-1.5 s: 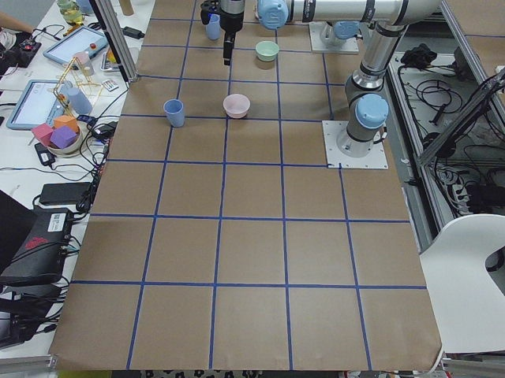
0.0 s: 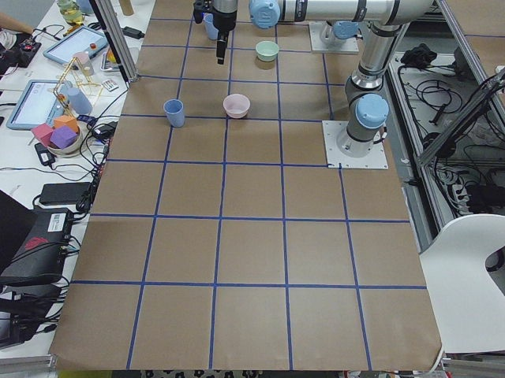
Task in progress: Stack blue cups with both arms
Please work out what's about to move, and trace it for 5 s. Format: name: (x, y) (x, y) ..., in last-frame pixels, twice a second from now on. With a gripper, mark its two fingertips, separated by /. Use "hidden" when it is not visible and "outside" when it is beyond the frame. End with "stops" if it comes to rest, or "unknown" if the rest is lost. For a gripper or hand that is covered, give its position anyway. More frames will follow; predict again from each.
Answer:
blue cup: (174, 113) (174, 113) (174, 113) (175, 112) (179, 96) (183, 81) (193, 71) (212, 67) (214, 71) stops
blue cup: (212, 27) hidden hidden (212, 27) hidden hidden hidden hidden hidden hidden (218, 40)
right gripper: (220, 65)/(221, 61) (189, 82)/(186, 77) (172, 96)/(168, 92) (169, 106)/(165, 102) (175, 90)/(172, 87) (182, 74)/(180, 71) (194, 63)/(192, 61) (212, 59)/(210, 57) (214, 65)/(213, 62) (225, 60)/(223, 56) (235, 55)/(233, 50)

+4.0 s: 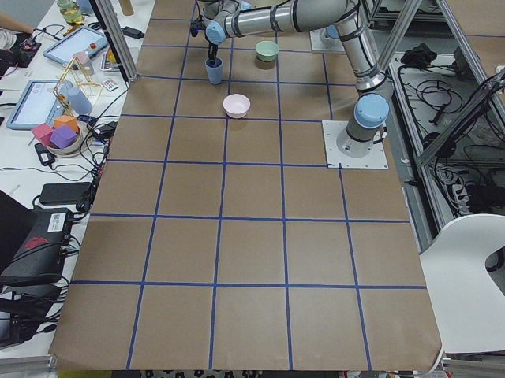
blue cup: hidden hidden (218, 40) (218, 43) (217, 47) (217, 51) (216, 55) (215, 59) stops
right gripper: (213, 65)/(212, 62) (224, 60)/(222, 57) (235, 55)/(232, 51) (237, 56)/(235, 51) (235, 59)/(234, 55) (233, 62)/(232, 58) stops
left gripper: outside outside (218, 31)/(217, 28) (218, 34)/(217, 31) (217, 38)/(217, 35) (217, 42)/(216, 39) (216, 42)/(215, 39) (215, 40)/(214, 37) (214, 39)/(213, 35) outside outside

